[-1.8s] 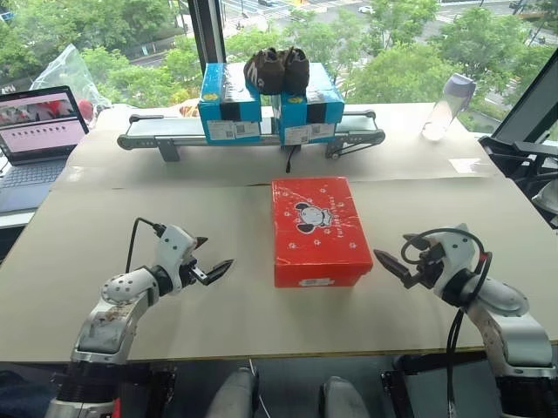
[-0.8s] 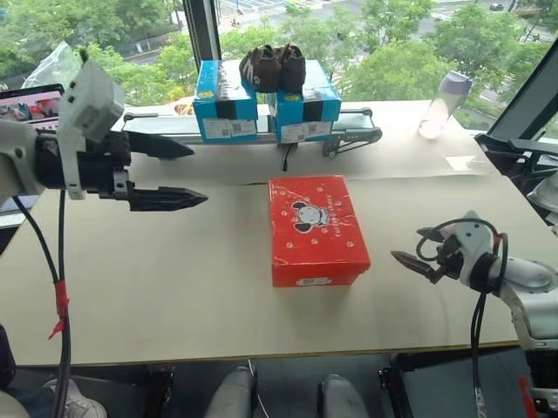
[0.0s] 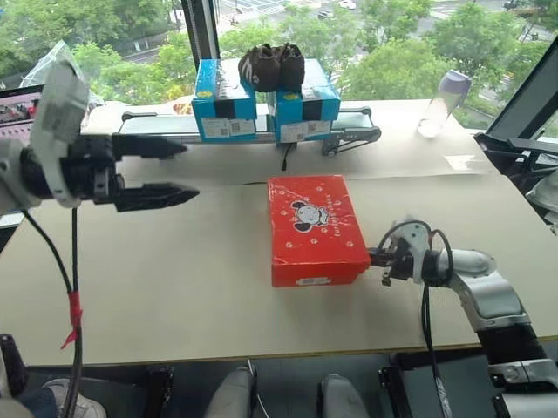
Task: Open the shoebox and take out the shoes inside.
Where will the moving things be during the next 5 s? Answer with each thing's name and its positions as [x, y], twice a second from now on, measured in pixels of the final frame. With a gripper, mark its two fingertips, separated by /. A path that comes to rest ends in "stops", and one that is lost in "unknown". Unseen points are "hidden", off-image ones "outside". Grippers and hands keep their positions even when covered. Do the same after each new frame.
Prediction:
red shoebox with hinged lid: [316, 231] [317, 218] [282, 215] [269, 221] [267, 229] [264, 230] stops
left gripper: [188, 148]/[200, 192] [172, 143]/[187, 190] [159, 120]/[177, 167] [159, 115]/[177, 162] [172, 128]/[187, 175] [188, 149]/[200, 193] [194, 159]/[206, 204] [195, 158]/[208, 203] [196, 157]/[209, 202] [202, 160]/[214, 203] [211, 166]/[223, 208]
right gripper: [357, 250]/[354, 253] [345, 197]/[342, 200] [277, 184]/[271, 187] [266, 195]/[259, 200] [297, 208]/[288, 224] [312, 206]/[301, 230] [303, 223]/[311, 249] [301, 221]/[306, 238] [298, 219]/[301, 227] [304, 194]/[294, 210] [302, 215]/[302, 235]

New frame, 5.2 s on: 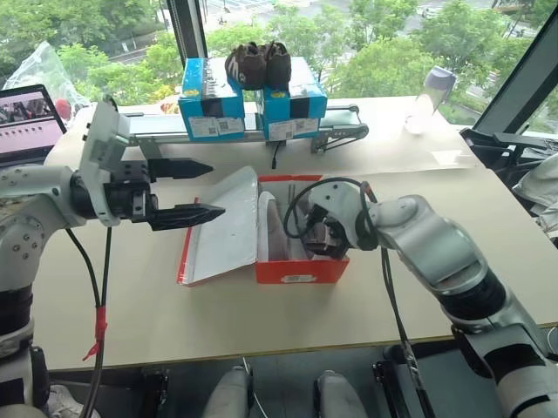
greyish-pink sneaker with white sole: [314, 229] [314, 229] [314, 229] [309, 227] [308, 228] [307, 229] [307, 231] [305, 230] [309, 218] [341, 185] [404, 161]
left gripper: [214, 169]/[226, 210] [214, 169]/[226, 211] [212, 169]/[225, 211] [211, 169]/[225, 211] [212, 170]/[227, 212] [213, 170]/[228, 212] [213, 171]/[228, 212] [213, 171]/[228, 213] [214, 172]/[229, 213] [224, 173]/[237, 215] [237, 175]/[245, 217]
right gripper: [301, 226]/[305, 246] [288, 228]/[286, 249] [286, 225]/[283, 242] [292, 226]/[289, 242] [293, 227]/[290, 242] [294, 231]/[289, 244] [295, 241]/[291, 254] [299, 245]/[301, 254] [299, 232]/[302, 241] [336, 193]/[338, 201] [405, 157]/[406, 168]

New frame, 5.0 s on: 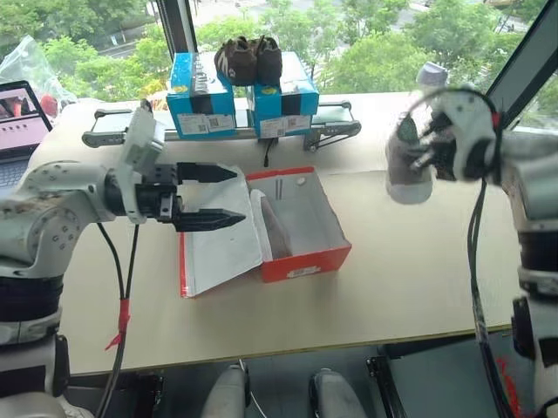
greyish-pink sneaker with white sole: [408, 159] [428, 204] [436, 221] [442, 222] [439, 221] [439, 221] [440, 222] [445, 224] stops
greyish-pink sneaker with white sole: [270, 229] [270, 228] [269, 228] [274, 226] [267, 228] [263, 226] [293, 196] [390, 155] [418, 209] [399, 216] [399, 216]
left gripper: [238, 175]/[246, 217] [239, 177]/[246, 219] [236, 180]/[242, 223] [228, 187]/[233, 229] [225, 190]/[233, 230] [223, 192]/[232, 232] [227, 192]/[236, 232] [242, 193]/[247, 234] [247, 199]/[251, 240] [244, 198]/[248, 239] [227, 199]/[235, 237]
right gripper: [410, 154]/[411, 165] [433, 193]/[417, 207] [377, 138]/[350, 167] [298, 208]/[276, 222] [278, 226]/[264, 236] [264, 226]/[261, 231] [291, 193]/[289, 198] [394, 159]/[392, 166] [417, 223]/[417, 231] [402, 218]/[402, 227] [396, 164]/[370, 192]

